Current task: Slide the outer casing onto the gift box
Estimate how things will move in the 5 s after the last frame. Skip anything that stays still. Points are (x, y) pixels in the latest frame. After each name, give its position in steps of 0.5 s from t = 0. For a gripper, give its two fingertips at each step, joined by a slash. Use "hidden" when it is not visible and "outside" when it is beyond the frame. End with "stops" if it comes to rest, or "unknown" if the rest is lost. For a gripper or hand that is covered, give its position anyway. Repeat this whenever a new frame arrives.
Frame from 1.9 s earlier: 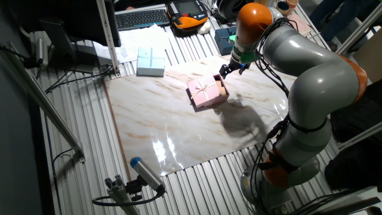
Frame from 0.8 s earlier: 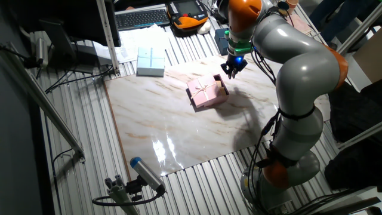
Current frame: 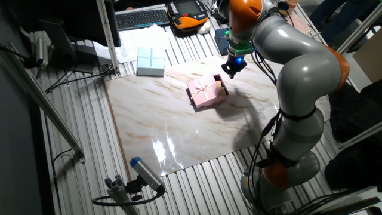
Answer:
gripper: (231, 77)/(231, 77) (231, 77)/(231, 77) (230, 77)/(230, 77) (230, 77)/(230, 77) (229, 77)/(229, 77) (227, 77)/(227, 77) (218, 75)/(218, 75) (209, 81)/(209, 81) (198, 88)/(198, 88) (188, 93)/(188, 93) (187, 93)/(187, 93)

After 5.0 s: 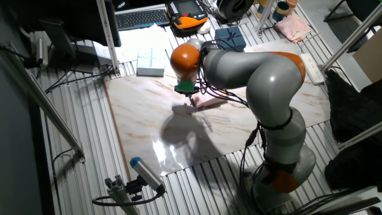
pink gift box lid with ribbon: (204, 90) (204, 90) (204, 90) (205, 90) (208, 90) (212, 89) stops
gripper: (187, 94)/(187, 94) (188, 95)/(188, 95) (190, 95)/(190, 95) (192, 93)/(192, 93) (194, 92)/(194, 92) (198, 90)/(198, 90) (200, 89)/(200, 89) (202, 86)/(202, 86) (210, 82)/(210, 82) (213, 82)/(213, 82) (213, 82)/(213, 82)

